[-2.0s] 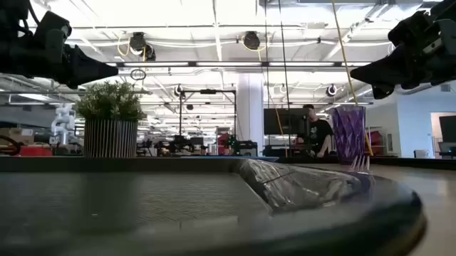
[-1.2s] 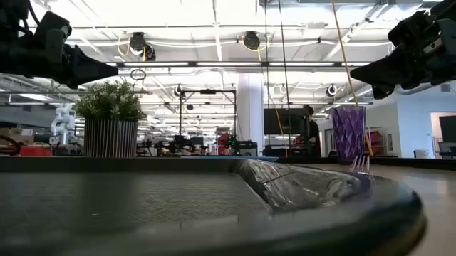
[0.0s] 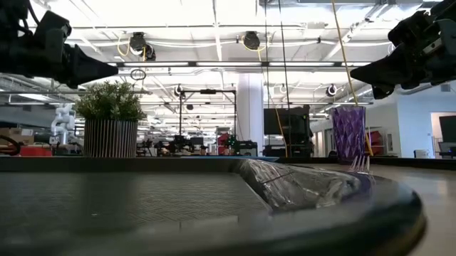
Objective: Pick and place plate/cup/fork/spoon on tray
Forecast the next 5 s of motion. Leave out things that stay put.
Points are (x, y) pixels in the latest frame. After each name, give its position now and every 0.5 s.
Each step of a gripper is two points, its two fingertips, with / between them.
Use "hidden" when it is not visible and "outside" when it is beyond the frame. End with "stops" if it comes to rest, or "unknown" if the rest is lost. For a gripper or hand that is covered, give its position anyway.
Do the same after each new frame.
robot's left gripper: (119, 70)/(119, 70) (119, 69)/(119, 68) (119, 59)/(119, 58) (112, 29)/(111, 27) (111, 22)/(110, 20) (129, 12)/(129, 11) (170, 61)/(170, 61) (192, 111)/(190, 122) (203, 134)/(199, 148) (199, 147)/(192, 159) (199, 150)/(195, 158)
robot's right gripper: (354, 85)/(354, 85) (354, 85)/(354, 85) (354, 85)/(354, 85) (351, 75)/(351, 75) (348, 64)/(348, 64) (347, 42)/(345, 45) (348, 49)/(343, 57) (348, 60)/(343, 67) stops

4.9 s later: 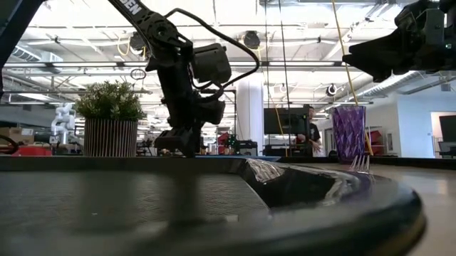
blue plate: (229, 159) (231, 159) (224, 150) (177, 133) (129, 115) (86, 103) (63, 116) (39, 128) (42, 149) (46, 171) (46, 175)
robot's left gripper: (199, 150)/(194, 158) (203, 163)/(199, 169) (199, 147)/(199, 147) (164, 103)/(164, 103) (78, 87)/(78, 87) (7, 95)/(6, 96) outside outside outside (125, 41)/(116, 43) (161, 100)/(159, 100)
robot's right gripper: (348, 61)/(343, 67) (348, 61)/(343, 68) (347, 66)/(343, 72) (347, 67)/(343, 72) (348, 75)/(345, 84) (355, 81)/(349, 92) (361, 80)/(354, 94) (360, 80)/(353, 94) (360, 80)/(353, 94) (362, 82)/(355, 97) (359, 83)/(351, 95)

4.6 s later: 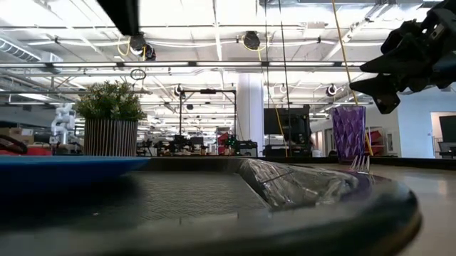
blue plate: (46, 175) (46, 175) (46, 175) (49, 174) (69, 172) (114, 166) (164, 160) (202, 161) (211, 160) (215, 160) (218, 161)
black tray: (205, 206) (205, 206) (205, 206) (200, 206) (184, 201) (212, 187) (227, 179) (225, 174) stops
fork with red handle: (359, 172) (359, 172) (359, 172) (359, 172) (359, 172) hidden hidden (423, 180) (430, 178) hidden hidden
robot's left gripper: (139, 43)/(133, 44) (167, 116)/(165, 116) (174, 139)/(171, 140) (190, 159)/(187, 161) (209, 161)/(209, 163) (237, 158)/(238, 159) (264, 149)/(266, 150) (275, 151)/(277, 153) (283, 148)/(285, 149) (292, 147)/(294, 149) (282, 147)/(284, 149)
robot's right gripper: (363, 83)/(355, 97) (358, 83)/(351, 95) (354, 84)/(349, 95) (355, 85)/(350, 96) (355, 85)/(350, 96) (355, 84)/(349, 95) (354, 81)/(348, 91) stops

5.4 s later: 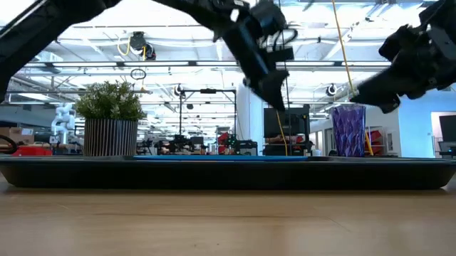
robot's left gripper: (279, 103)/(283, 105) (287, 37)/(291, 33) (311, 11)/(315, 4) outside outside outside outside outside outside outside (183, 10)/(182, 0)
robot's right gripper: (361, 96)/(356, 105) (370, 118)/(370, 126) (387, 143)/(385, 149) (388, 153)/(381, 156) (388, 162)/(383, 163) (394, 167)/(394, 167) (386, 156)/(386, 156) (377, 146)/(378, 147) (364, 127)/(360, 134) (378, 138)/(374, 144) (365, 116)/(364, 121)

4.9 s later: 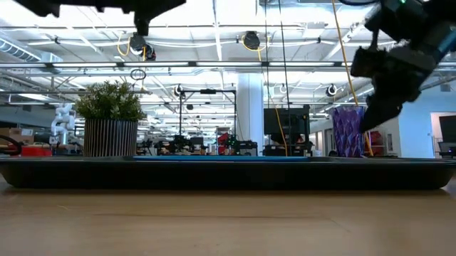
fork with red handle: hidden hidden hidden hidden hidden (419, 110) (398, 122) (378, 134) (360, 144) (349, 152) (346, 152)
robot's left gripper: outside (180, 9)/outside (181, 11)/(179, 3) (181, 21)/(181, 14) (177, 22)/(175, 16) (174, 16)/(173, 8) (170, 13)/(169, 6) (170, 9)/(171, 4) outside (170, 8)/(169, 2) (165, 16)/(163, 10)
robot's right gripper: (363, 119)/(361, 125) (422, 140)/(419, 139) (444, 151)/(437, 147) (445, 166)/(439, 160) (453, 138)/(452, 137) (402, 106)/(403, 106) (356, 112)/(357, 113) (348, 124)/(350, 124) (346, 137)/(348, 137) (338, 147)/(340, 147) (338, 147)/(341, 147)

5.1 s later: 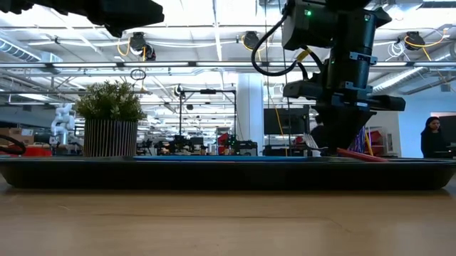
fork with red handle: (346, 152) (348, 167) stops
robot's left gripper: (164, 16)/(163, 10) (162, 13)/(160, 6) (155, 15)/(152, 7) (150, 12)/(146, 4) stops
robot's right gripper: (338, 147)/(342, 147) (339, 146)/(350, 146) (303, 138)/(314, 141) (311, 139)/(323, 142) (334, 145)/(347, 147) (384, 55)/(400, 72) outside outside outside outside outside

